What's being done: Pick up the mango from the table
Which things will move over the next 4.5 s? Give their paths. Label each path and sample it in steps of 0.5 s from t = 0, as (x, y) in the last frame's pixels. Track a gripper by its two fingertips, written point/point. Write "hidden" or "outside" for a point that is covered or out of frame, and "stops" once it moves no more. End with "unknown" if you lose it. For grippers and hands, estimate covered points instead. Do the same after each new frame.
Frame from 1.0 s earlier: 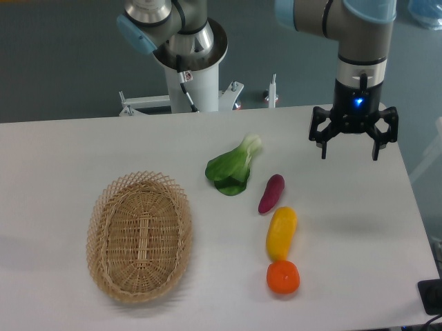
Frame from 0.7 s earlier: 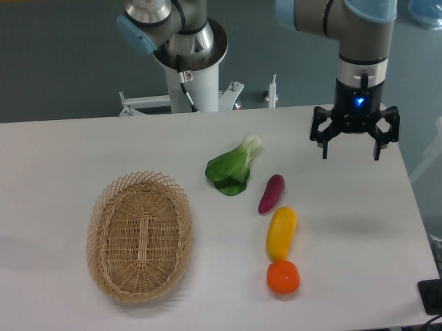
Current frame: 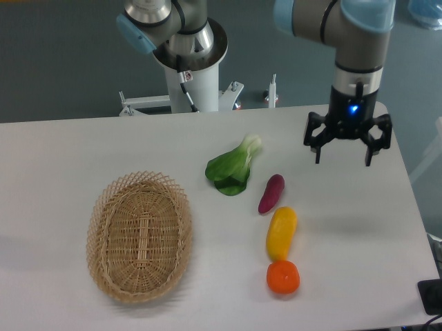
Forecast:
yellow mango: (281, 233) (281, 233) (281, 233) (281, 233) (281, 233) (281, 234) (286, 232) (301, 226) (315, 219) (324, 215)
gripper: (367, 161)/(321, 159) (335, 186)/(292, 181) (313, 216)/(275, 207) (307, 222)/(270, 214) (301, 226)/(265, 218) (297, 230)/(269, 224) (297, 229)/(273, 223) (311, 220)/(285, 216) (337, 207)/(308, 205) (341, 206)/(312, 204)

